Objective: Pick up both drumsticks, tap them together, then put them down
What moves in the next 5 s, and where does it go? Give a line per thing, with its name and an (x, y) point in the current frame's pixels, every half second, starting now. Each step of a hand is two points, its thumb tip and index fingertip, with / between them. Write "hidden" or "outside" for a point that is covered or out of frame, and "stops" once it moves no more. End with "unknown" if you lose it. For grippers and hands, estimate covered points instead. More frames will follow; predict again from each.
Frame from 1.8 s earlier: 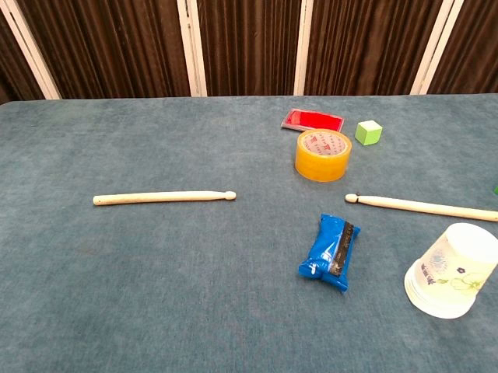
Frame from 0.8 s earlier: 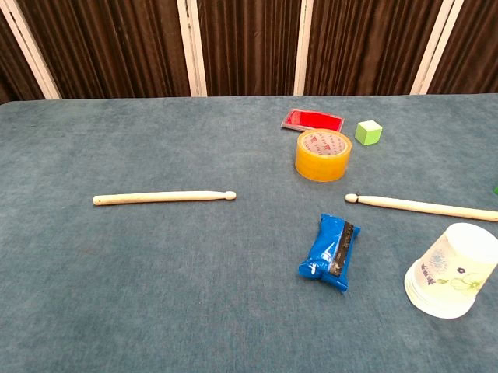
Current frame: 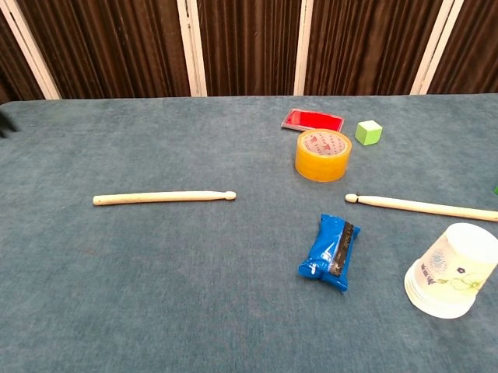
plain wooden drumstick: (165, 197) (165, 197) (165, 197) (165, 197) (164, 199) (164, 205) (162, 205) (157, 200) (147, 190) (124, 164) (80, 97)
left robot hand: (0, 175)/(17, 130) (84, 194)/(103, 156) (117, 194)/(124, 173) (128, 205)/(135, 185) (135, 211)/(140, 195) (139, 216)/(141, 203) (139, 219)/(141, 205) (135, 214)/(137, 200) (125, 204)/(127, 190) (103, 178)/(103, 164) (59, 120)/(59, 100)

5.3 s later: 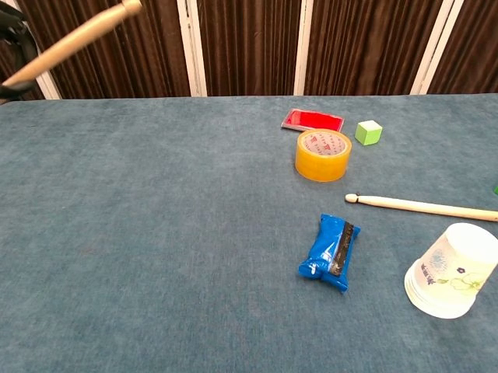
plain wooden drumstick: (53, 57) (64, 17) (100, 5) (51, 0) hidden hidden hidden hidden hidden hidden hidden
left robot hand: (33, 85)/(33, 61) (44, 56)/(33, 40) (83, 39)/(72, 21) (57, 11)/(44, 0) outside outside outside outside outside outside outside
right robot hand: outside (496, 165)/(480, 119) (417, 194)/(408, 155) (411, 208)/(407, 180) (450, 212)/(444, 185) (450, 220)/(444, 195) (448, 219)/(448, 202) (446, 218)/(448, 203) (441, 219)/(443, 205) (438, 220)/(441, 206) (436, 220)/(441, 207)

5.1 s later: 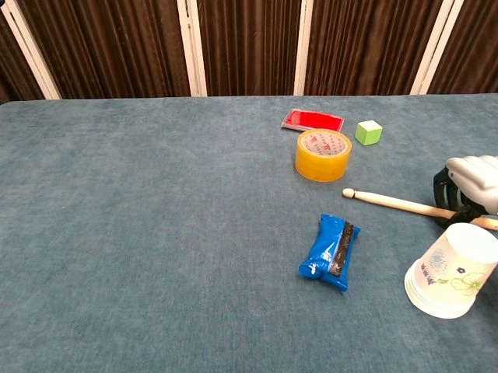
plain wooden drumstick: hidden hidden hidden hidden (107, 6) (138, 10) (166, 21) (204, 30) (209, 23) (209, 7) (205, 3)
wooden drumstick with black neck band: (423, 209) (421, 201) (425, 161) (433, 92) (408, 23) (355, 1) (317, 1) (309, 0) (323, 0) (313, 0) (315, 0)
left robot hand: outside outside outside outside (97, 45)/(86, 26) (129, 45)/(118, 28) (150, 61)/(141, 42) (182, 74)/(173, 57) (194, 62)/(184, 47) (197, 44)/(185, 30) (196, 37)/(183, 23)
right robot hand: (436, 220)/(441, 207) (431, 213)/(437, 200) (434, 175)/(442, 161) (445, 111)/(455, 96) (423, 43)/(437, 28) (367, 16)/(383, 1) (321, 11)/(336, 1) (300, 2)/(314, 0) (300, 0)/(313, 0) (301, 2)/(315, 0) (303, 3)/(317, 0)

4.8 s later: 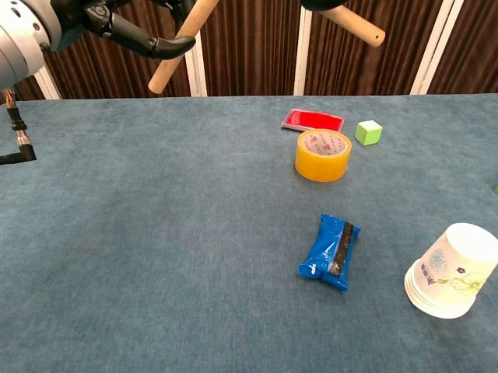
plain wooden drumstick: (205, 5) (205, 1) (207, 5) (203, 13) (162, 54) (82, 131) (58, 186) (92, 196) (116, 189) (118, 195) (114, 198)
wooden drumstick with black neck band: (313, 0) (317, 0) (322, 0) (325, 0) (340, 13) (364, 46) (384, 70) (397, 70) (412, 69) (413, 74) (413, 73)
left robot hand: (195, 40)/(182, 26) (198, 32)/(184, 19) (198, 39)/(185, 26) (190, 50)/(178, 35) (141, 90)/(135, 71) (63, 151)/(65, 133) (37, 195)/(43, 181) (67, 204)/(73, 191) (91, 198)/(96, 185) (94, 204)/(99, 190) (89, 202)/(96, 191)
right robot hand: (301, 2)/(315, 0) (306, 5)/(319, 0) (305, 1)/(319, 0) (313, 3)/(328, 0) (343, 22)/(357, 14) (379, 61)/(389, 49) (401, 87)/(409, 74) (413, 87)/(420, 73) (427, 85)/(434, 71) (428, 89)/(435, 75) (428, 89)/(435, 75)

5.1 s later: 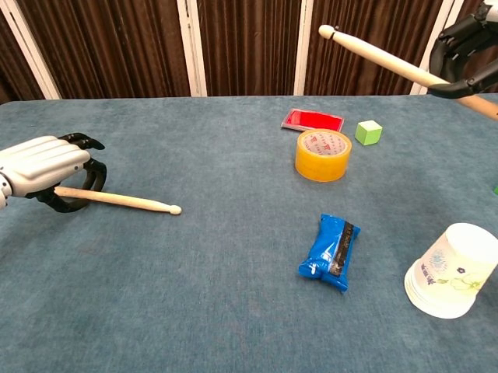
plain wooden drumstick: (114, 199) (109, 191) stops
wooden drumstick with black neck band: (413, 73) (415, 73) (415, 79) (418, 109) (416, 163) (430, 186) (436, 195) (440, 198) (440, 204) stops
left robot hand: (88, 202)/(96, 191) (84, 201)/(95, 187) (76, 188)/(92, 168) (56, 145)/(86, 99) outside outside outside outside outside outside outside
right robot hand: (428, 89)/(435, 75) (429, 90)/(437, 75) (428, 94)/(436, 79) (429, 121)/(433, 106) (426, 172)/(427, 159) (441, 194)/(443, 181) (448, 204)/(451, 192) (454, 208)/(454, 194) (465, 206)/(453, 181) (478, 186)/(458, 130) outside

